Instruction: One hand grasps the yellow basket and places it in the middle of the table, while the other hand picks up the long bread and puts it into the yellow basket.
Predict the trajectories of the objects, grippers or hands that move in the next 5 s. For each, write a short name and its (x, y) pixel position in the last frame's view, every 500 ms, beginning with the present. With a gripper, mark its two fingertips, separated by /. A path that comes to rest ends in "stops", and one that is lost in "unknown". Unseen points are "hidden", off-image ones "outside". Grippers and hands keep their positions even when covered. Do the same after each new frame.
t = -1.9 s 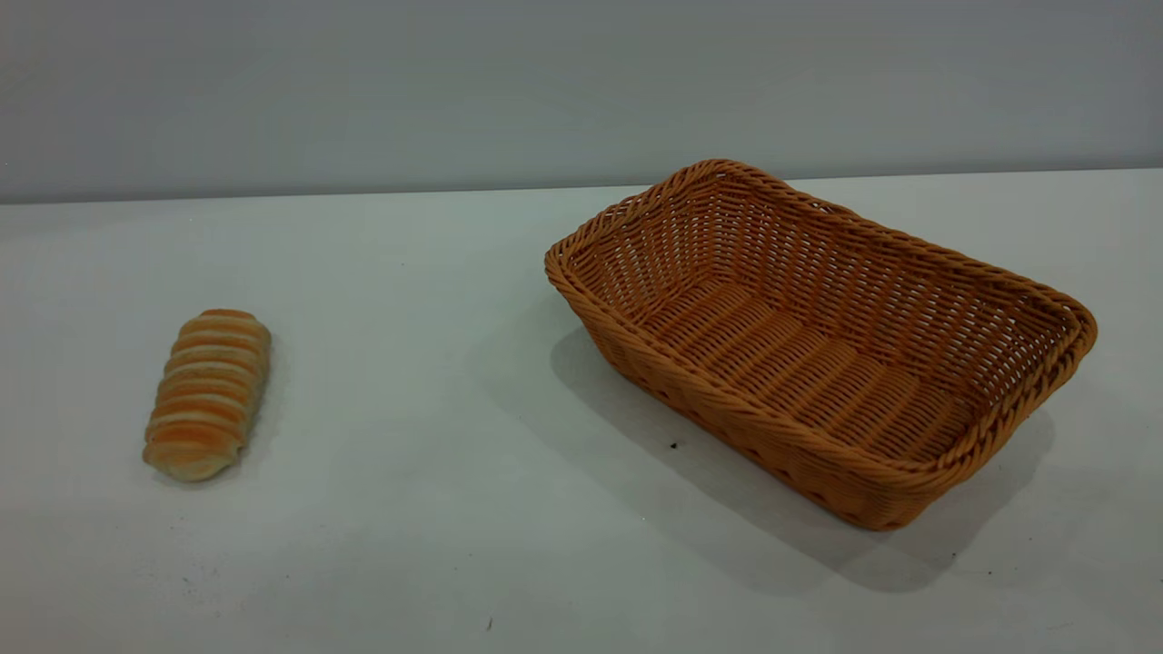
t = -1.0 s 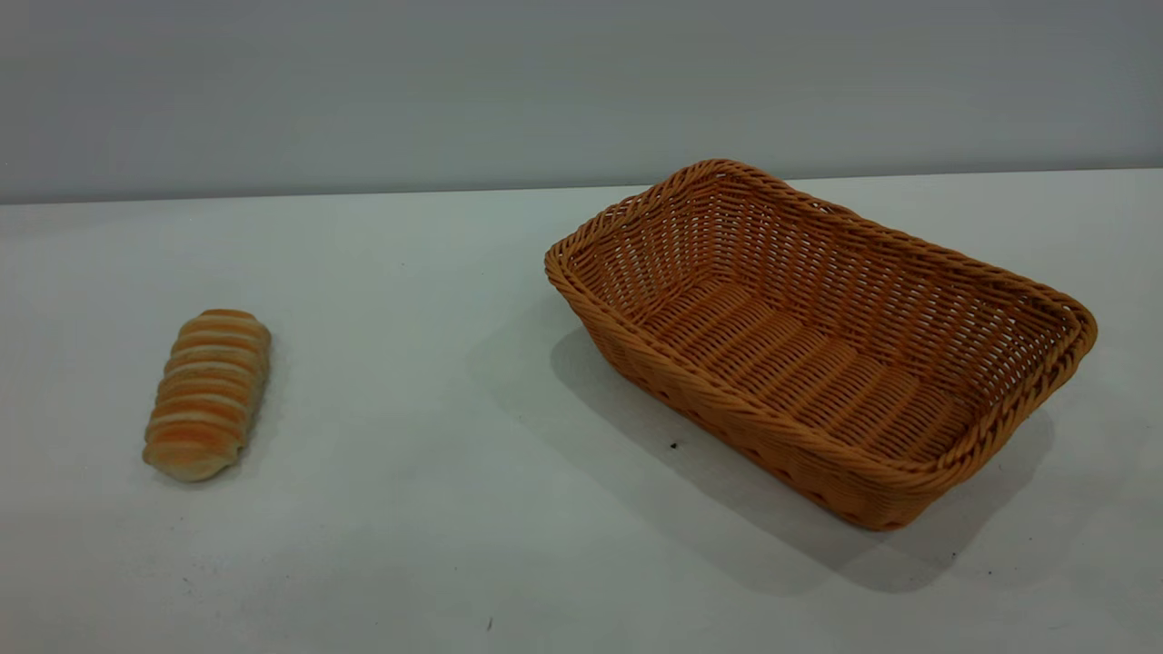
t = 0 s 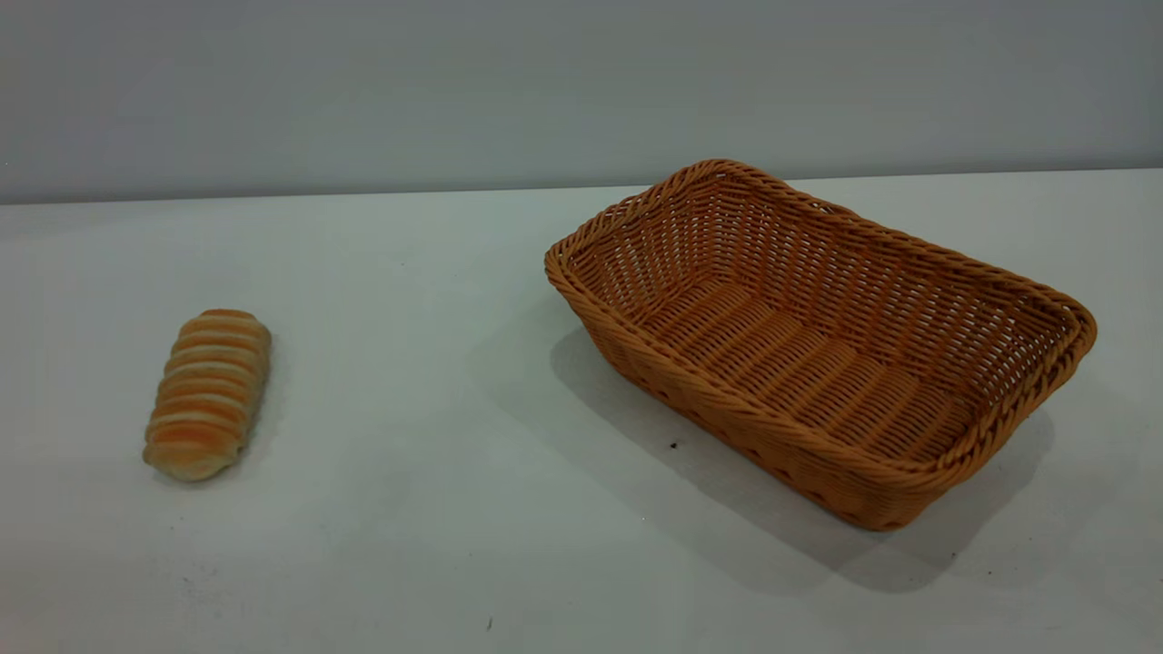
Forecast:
woven wicker basket: (820, 343) (820, 343) (820, 343) (819, 343) (814, 342) (773, 339) (700, 355) (626, 371) (571, 383) stops
robot's right gripper: outside outside outside (1055, 354)/(1127, 396) (969, 377)/(1036, 414) (934, 401)/(959, 415) (825, 327)/(836, 333) (751, 344)/(783, 356) (841, 253)/(905, 285) outside outside

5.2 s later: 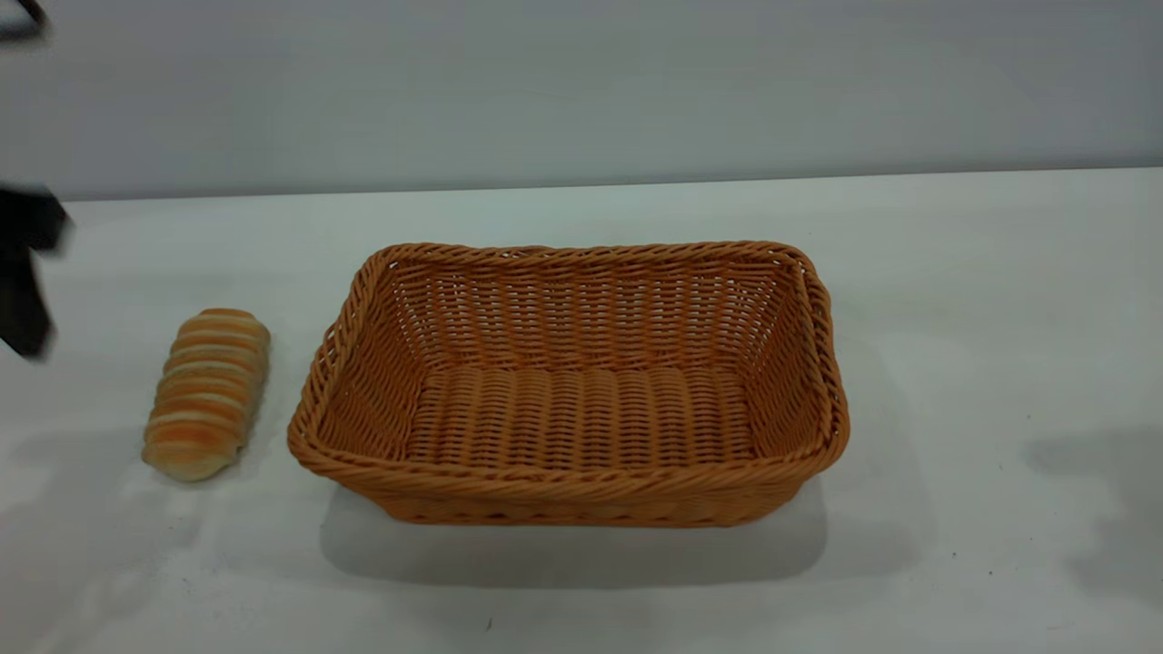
long ridged bread: (207, 394) (211, 392) (245, 369) (333, 318) (421, 267) (462, 361) (469, 398) stops
robot's left gripper: outside/(26, 330) (95, 411)/(168, 410) (178, 414)/(239, 422) (185, 378)/(195, 380) (305, 212)/(315, 215) (430, 276)/(479, 298) outside/(141, 30) outside outside outside outside

